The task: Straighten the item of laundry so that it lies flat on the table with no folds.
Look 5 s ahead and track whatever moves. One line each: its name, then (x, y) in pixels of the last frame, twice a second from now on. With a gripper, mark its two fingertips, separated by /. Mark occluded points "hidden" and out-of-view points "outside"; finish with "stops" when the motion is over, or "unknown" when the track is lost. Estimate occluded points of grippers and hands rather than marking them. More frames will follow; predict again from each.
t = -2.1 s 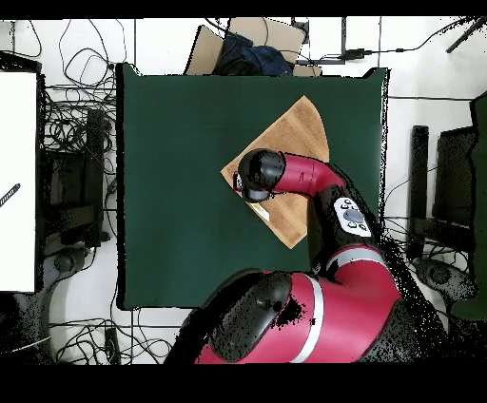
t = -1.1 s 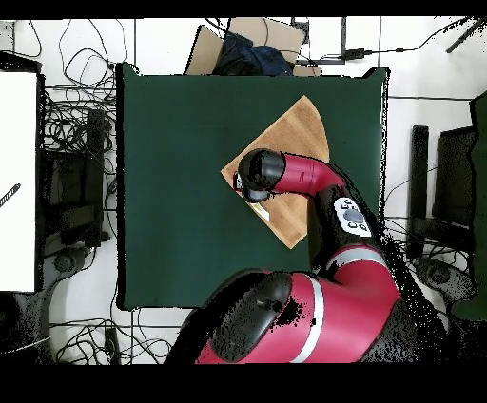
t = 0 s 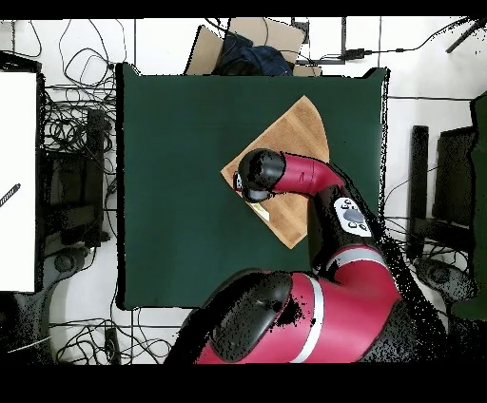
orange towel: (285, 175) (285, 175) (285, 175) (285, 175) (285, 175) (285, 175) (285, 175) (285, 175) (283, 175) (276, 178) (268, 182)
gripper: (242, 187)/(255, 187) (242, 187)/(255, 187) (242, 187)/(255, 187) (242, 187)/(255, 187) (242, 187)/(255, 187) (242, 187)/(255, 187) (251, 187)/(251, 187) (251, 187)/(251, 187) (247, 188)/(247, 188) (237, 195)/(237, 195) (230, 203)/(230, 203)

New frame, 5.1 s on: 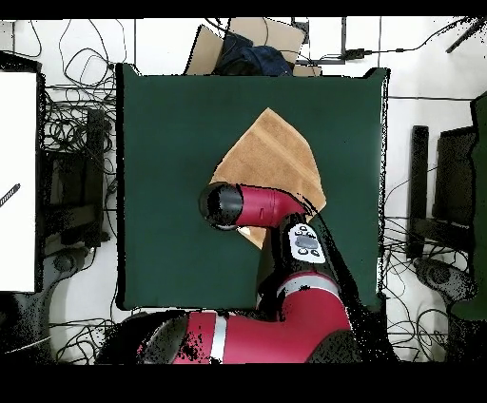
orange towel: (266, 182) (261, 186) (253, 192) (247, 198) (241, 202) (240, 204) stops
gripper: (228, 204)/(228, 204) (224, 211)/(224, 211) (218, 219)/(218, 219) (212, 227)/(212, 227) (205, 232)/(205, 232) (205, 233)/(205, 233) (202, 233)/(216, 234) (201, 238)/(215, 239) (216, 233)/(230, 235) (242, 220)/(256, 224) (245, 217)/(258, 222)

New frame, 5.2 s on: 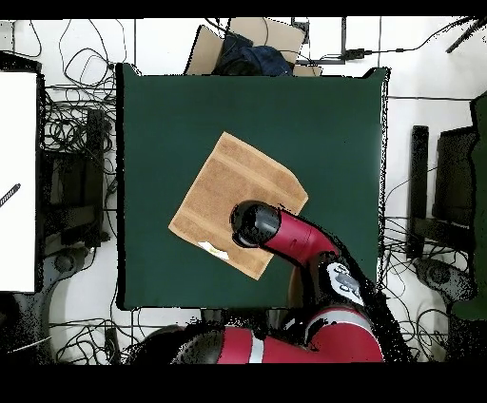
gripper: (243, 217)/(257, 221) (241, 217)/(254, 221) (243, 215)/(257, 219) (249, 210)/(263, 213) (249, 205)/(263, 208) (251, 203)/(265, 206) (251, 203)/(265, 206) (253, 202)/(267, 204) (255, 199)/(269, 201) (260, 197)/(274, 200) (265, 196)/(279, 199)

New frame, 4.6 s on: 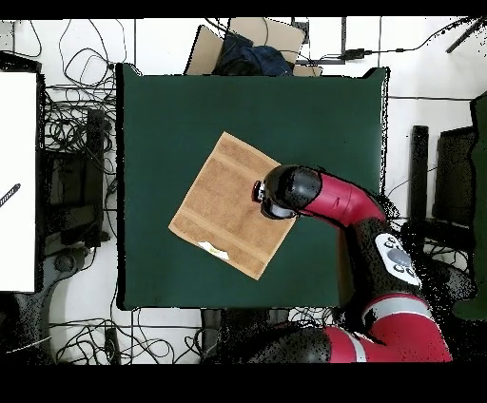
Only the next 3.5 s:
gripper: (261, 197)/(275, 200) (267, 195)/(281, 198) (269, 194)/(283, 197) (270, 194)/(284, 197) (270, 194)/(284, 197) (271, 193)/(285, 196) stops

